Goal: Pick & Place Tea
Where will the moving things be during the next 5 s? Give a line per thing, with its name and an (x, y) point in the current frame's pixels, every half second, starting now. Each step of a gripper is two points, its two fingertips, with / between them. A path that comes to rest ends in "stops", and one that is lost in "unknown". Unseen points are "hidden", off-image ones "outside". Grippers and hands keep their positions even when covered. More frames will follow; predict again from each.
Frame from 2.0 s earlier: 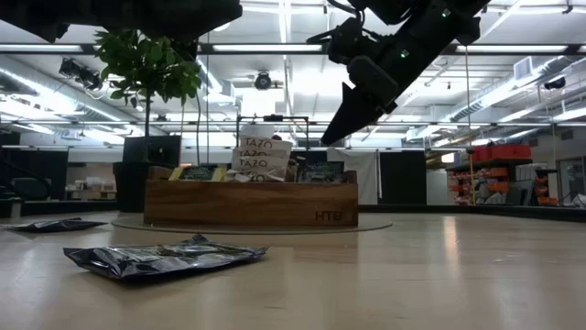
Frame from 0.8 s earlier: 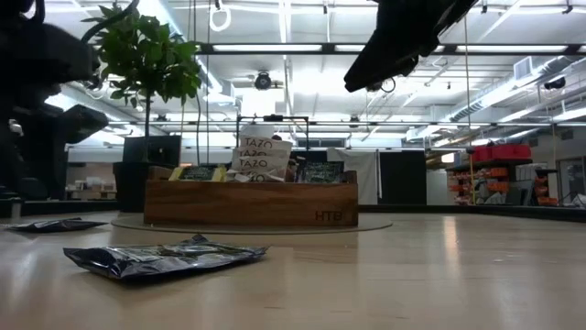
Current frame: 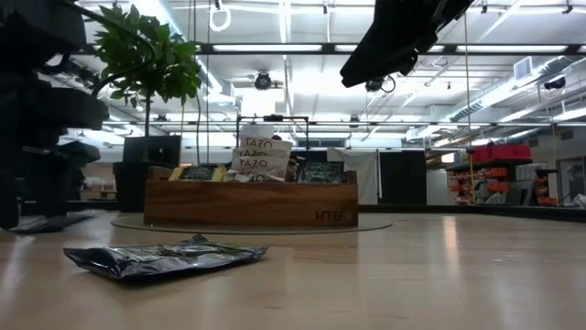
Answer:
dark foil tea packet: (52, 224) (66, 223) (64, 222) (61, 221) (85, 184) (125, 124) (166, 63) (193, 40) (204, 42) (206, 43) (214, 42)
robot's left gripper: (55, 222)/(7, 226) (58, 223)/(19, 226) (51, 234)/(32, 237) (48, 235)/(47, 235) (28, 215)/(27, 215) (77, 129)/(77, 129) (150, 63)/(150, 63) (185, 46)/(185, 46) (190, 46)/(190, 46) stops
robot's right gripper: (342, 76)/(343, 84) (342, 76)/(343, 84) (341, 76)/(343, 83) (341, 76)/(343, 83) (341, 75)/(342, 83) (326, 54)/(330, 66) (289, 1)/(294, 26) outside/(265, 24) (212, 1)/(228, 29) (208, 7)/(224, 35) (214, 27)/(217, 31)

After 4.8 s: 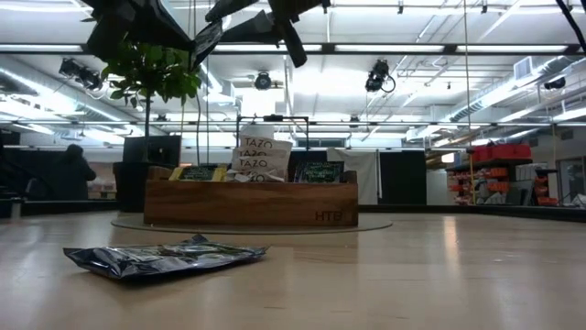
dark foil tea packet: (207, 43) (224, 39) (241, 35) (250, 15) hidden hidden hidden (236, 0) stops
robot's left gripper: (192, 46)/(192, 46) (192, 44)/(191, 46) (187, 34)/(186, 42) (180, 20)/(182, 21) outside outside outside outside outside stops
robot's right gripper: (209, 21)/(221, 40) (216, 29)/(216, 30) (233, 23)/(233, 23) outside outside outside outside outside outside outside outside

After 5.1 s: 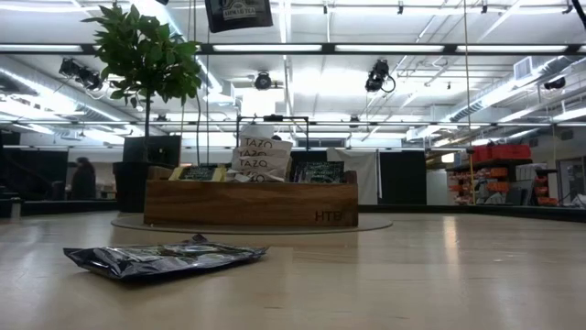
dark foil tea packet: (238, 2) (275, 30) (318, 72) (325, 104) (320, 132) (317, 151) (316, 162) (316, 177) (317, 194) stops
robot's left gripper: outside (213, 9)/(211, 6) (206, 13)/(202, 9) (205, 6)/(201, 1) (205, 5)/outside (206, 4)/outside (206, 4)/outside (206, 4)/outside (205, 6)/(202, 1) (199, 18)/(195, 14) (185, 33)/(180, 28)
robot's right gripper: outside (272, 9)/(272, 9) (314, 53)/(314, 53) (323, 75)/(323, 75) (322, 108)/(322, 108) (316, 128)/(316, 128) (315, 145)/(315, 145) (314, 145)/(317, 148) (319, 113)/(321, 117) (308, 6)/(305, 21) (233, 106)/(229, 122)

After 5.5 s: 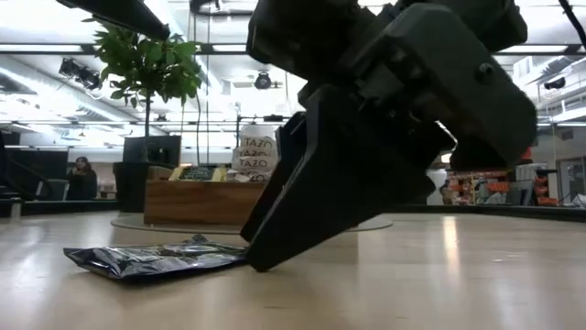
dark foil tea packet: (165, 258) (156, 258) (148, 258) (154, 258) (169, 257) (185, 257) (235, 248) (271, 215) (260, 114) (259, 57) (243, 42)
robot's left gripper: (168, 35)/(162, 31) (168, 35)/(162, 31) (168, 35)/(162, 31) (168, 35)/(162, 31) (168, 35)/(162, 31) (168, 35)/(162, 31) (168, 35)/(162, 31) (168, 35)/(162, 30) (174, 38)/(170, 32) (211, 16)/(213, 6) (212, 14)/(214, 2)
robot's right gripper: (250, 258)/(245, 235) (237, 253)/(243, 238) (231, 247)/(240, 238) (248, 253)/(258, 247) (258, 228)/(266, 228) (231, 244)/(256, 244) (272, 270)/(276, 265) (270, 206)/(270, 206) (273, 92)/(273, 92) (276, 50)/(276, 50) (259, 34)/(259, 34)

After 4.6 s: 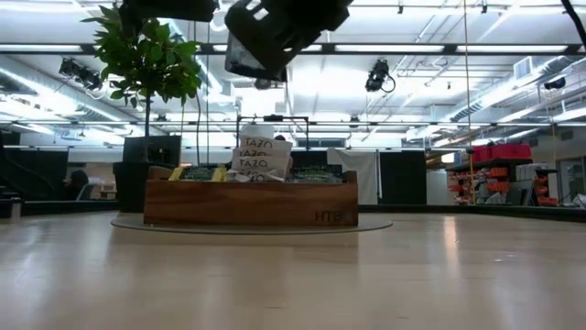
dark foil tea packet: (256, 52) (240, 39) (226, 27) (223, 27) (219, 39) (215, 31) (216, 22) (219, 17) (222, 16) (249, 30) (294, 72)
robot's left gripper: (212, 17)/(214, 7) (212, 15)/(214, 0) (213, 26)/outside (215, 23)/(217, 13) (212, 26)/(212, 26) (206, 16)/(206, 16) (207, 5)/(207, 4) outside outside outside (209, 8)/(208, 1)
robot's right gripper: (273, 46)/(273, 46) (258, 33)/(258, 33) (246, 23)/(246, 23) (243, 18)/(243, 18) outside outside outside outside/(242, 2) outside (252, 12)/(252, 13) (316, 48)/(316, 48)

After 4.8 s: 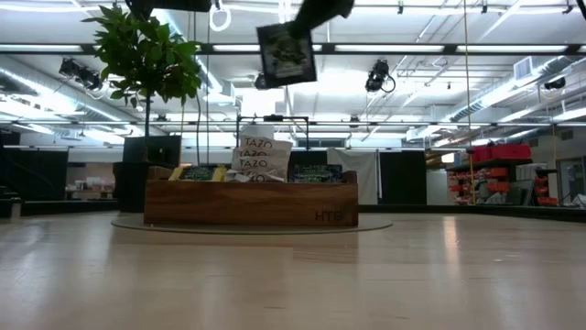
dark foil tea packet: (287, 54) (306, 98) (317, 131) (316, 150) (315, 171) (314, 177) (314, 182) (315, 188) stops
robot's left gripper: (210, 6)/outside (209, 9)/(208, 2) (208, 9)/(208, 2) (208, 9)/(207, 3) (208, 10)/(207, 3) (208, 10)/(207, 3) (211, 13)/(211, 8) outside (197, 1)/(196, 1) (153, 16)/(153, 16) (149, 38)/(149, 38)
robot's right gripper: (293, 34)/(293, 34) (329, 81)/(329, 81) (326, 114)/(326, 114) (318, 129)/(318, 129) (320, 156)/(320, 156) (322, 160)/(323, 163) (363, 112)/(363, 119) (395, 81)/(395, 82) (428, 153)/(428, 154) (416, 144)/(416, 144) (414, 115)/(414, 115)

